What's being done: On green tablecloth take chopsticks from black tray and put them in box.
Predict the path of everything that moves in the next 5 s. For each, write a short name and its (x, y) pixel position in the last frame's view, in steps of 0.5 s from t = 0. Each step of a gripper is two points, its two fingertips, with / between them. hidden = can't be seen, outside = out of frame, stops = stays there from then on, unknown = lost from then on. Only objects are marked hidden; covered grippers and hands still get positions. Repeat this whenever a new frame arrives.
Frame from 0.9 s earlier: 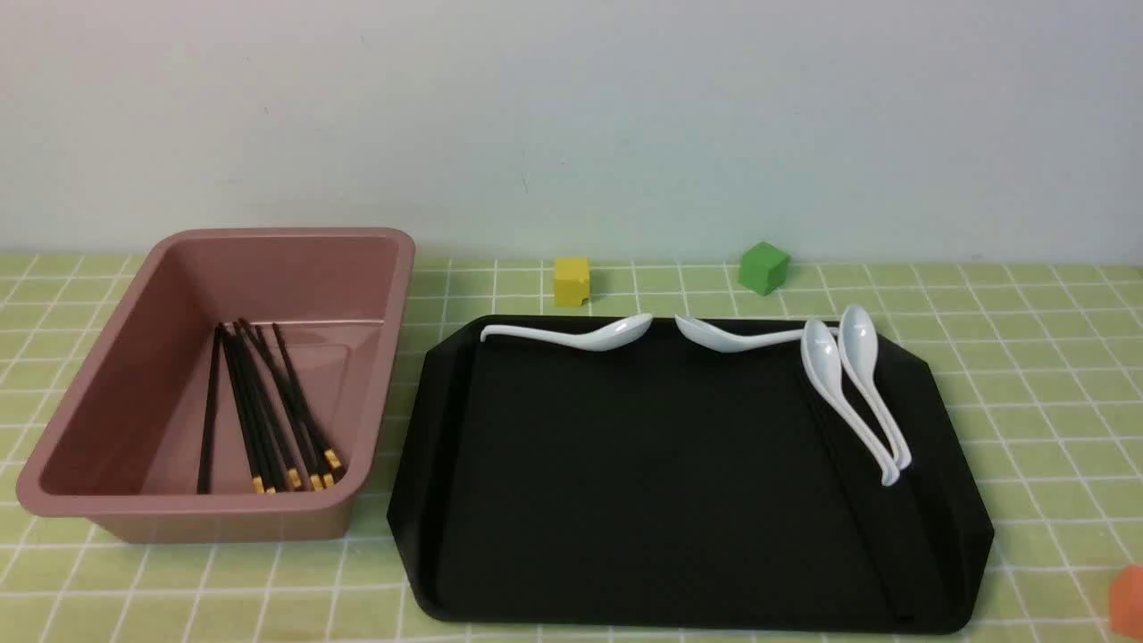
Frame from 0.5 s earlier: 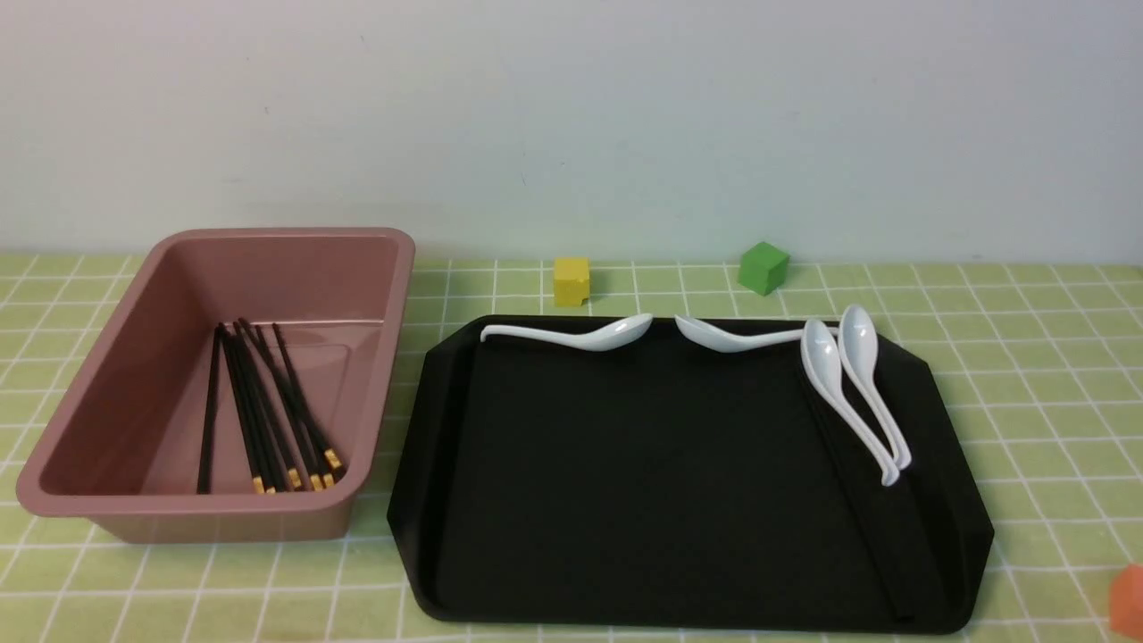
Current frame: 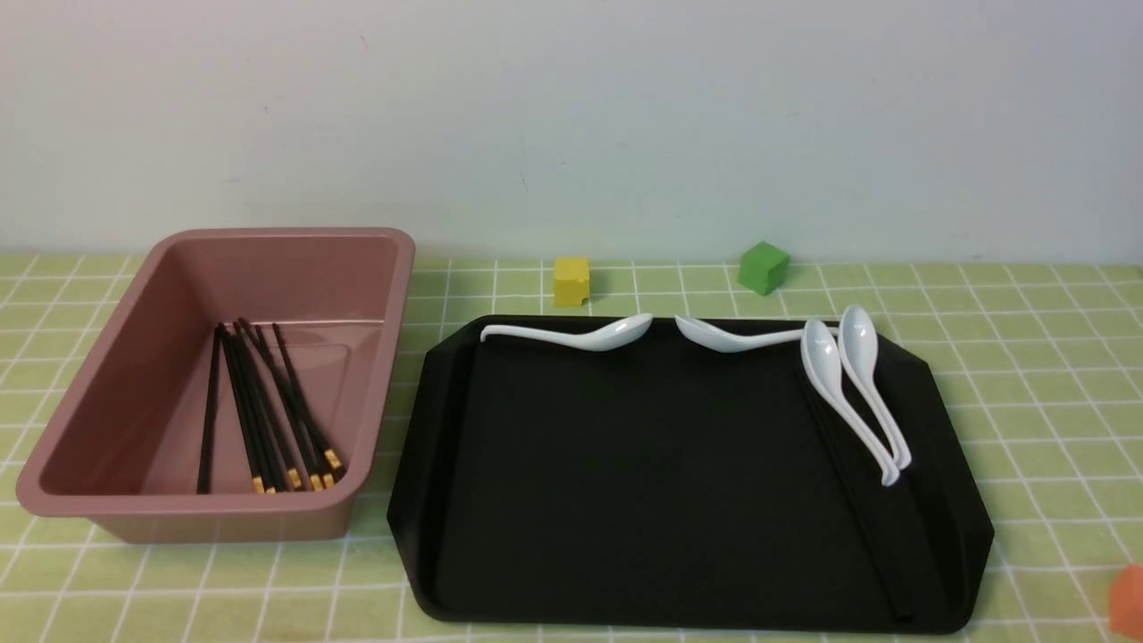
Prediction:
black chopstick: (854, 498) (854, 498) (854, 498) (854, 498) (854, 498) (854, 498) (854, 498) (854, 498) (854, 498) (854, 498) (854, 432)
robot's right gripper: outside outside outside outside outside outside (1045, 618)/(1057, 618) (873, 547)/(917, 540) (871, 574)/(916, 566) (877, 574)/(894, 572) (882, 523)/(900, 521)

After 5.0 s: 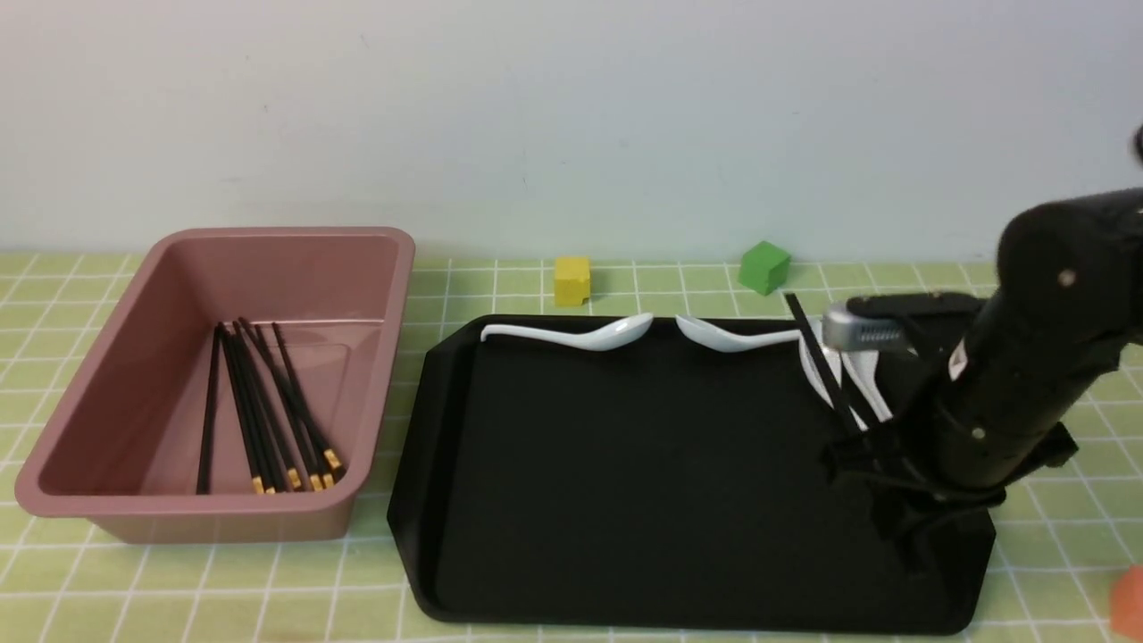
black chopstick: (854, 432) (479, 211) (333, 335) (260, 406) stops
robot's right gripper: (882, 523)/(900, 521) (511, 335)/(529, 331) (268, 394)/(287, 388) (302, 433)/(335, 414) (554, 177)/(554, 177) (1112, 159)/(1113, 158) (1077, 545)/(1079, 543) (1071, 543)/(1074, 539) (1063, 556)/(1068, 551) outside outside

